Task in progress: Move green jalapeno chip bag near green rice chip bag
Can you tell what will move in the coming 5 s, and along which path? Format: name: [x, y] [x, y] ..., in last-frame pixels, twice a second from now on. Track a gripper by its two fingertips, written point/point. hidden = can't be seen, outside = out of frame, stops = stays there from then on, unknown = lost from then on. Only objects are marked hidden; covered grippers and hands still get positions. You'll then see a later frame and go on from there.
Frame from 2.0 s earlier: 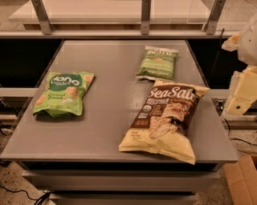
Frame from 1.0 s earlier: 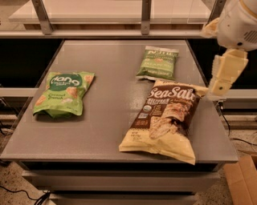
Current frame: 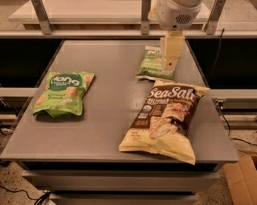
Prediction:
robot gripper: [149, 18]/[167, 74] [147, 16]/[166, 71] [145, 13]/[166, 67] [142, 13]/[168, 62] [139, 20]/[169, 61] [139, 26]/[168, 66] [138, 32]/[167, 71] [140, 39]/[167, 75] [142, 46]/[168, 78] [145, 53]/[166, 80] [146, 56]/[158, 70]

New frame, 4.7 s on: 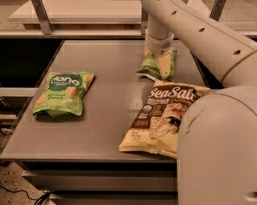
green jalapeno chip bag: [158, 64] [153, 58] [148, 52] [139, 47] [122, 50] [108, 54] [99, 55] [84, 63] [80, 73] [81, 80] [84, 81]
robot gripper: [147, 56]/[165, 78] [146, 56]/[154, 66] [142, 51]/[147, 57] [134, 44]/[140, 51] [117, 45]/[126, 53] [102, 48]/[112, 56] [94, 49]/[105, 57] [80, 57]/[92, 64] [76, 66]/[89, 72] [76, 73]/[90, 79] [78, 75]/[91, 81]

